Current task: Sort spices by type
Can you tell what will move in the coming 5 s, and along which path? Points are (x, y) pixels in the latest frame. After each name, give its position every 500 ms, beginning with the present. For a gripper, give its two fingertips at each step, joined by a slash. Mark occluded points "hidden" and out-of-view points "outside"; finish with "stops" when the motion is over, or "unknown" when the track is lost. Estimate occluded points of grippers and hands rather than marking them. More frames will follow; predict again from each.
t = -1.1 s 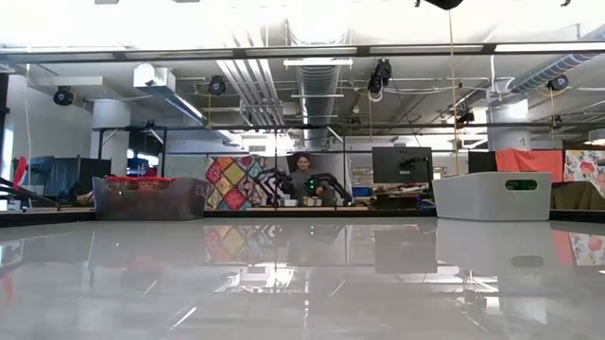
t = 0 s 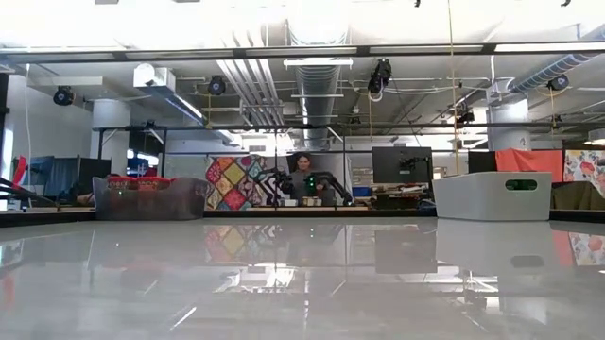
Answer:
robot's left gripper: outside outside outside outside outside outside outside outside outside (151, 89)/(121, 65) (227, 94)/(223, 85)
robot's right gripper: outside outside outside outside outside outside outside outside outside outside/(224, 34) (356, 31)/(356, 51)

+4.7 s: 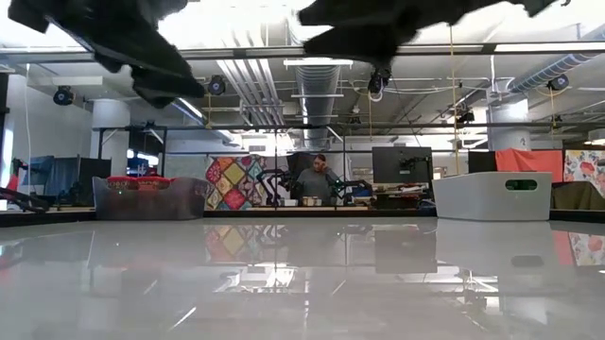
robot's left gripper: (199, 93)/(184, 74) (229, 98)/(233, 88) (189, 89)/(187, 78) (160, 86)/(152, 72) (157, 64)/(149, 54) (162, 83)/(156, 76) (164, 90)/(158, 84) (166, 97)/(159, 91) stops
robot's right gripper: (282, 14)/(289, 43) (390, 25)/(385, 40) (464, 45)/(461, 50) (489, 78)/(489, 78) (487, 103)/(487, 103) (476, 115)/(475, 116) (476, 129)/(476, 129) (472, 112)/(472, 112) (472, 113)/(472, 113) (472, 113)/(472, 113) (473, 103)/(473, 104)

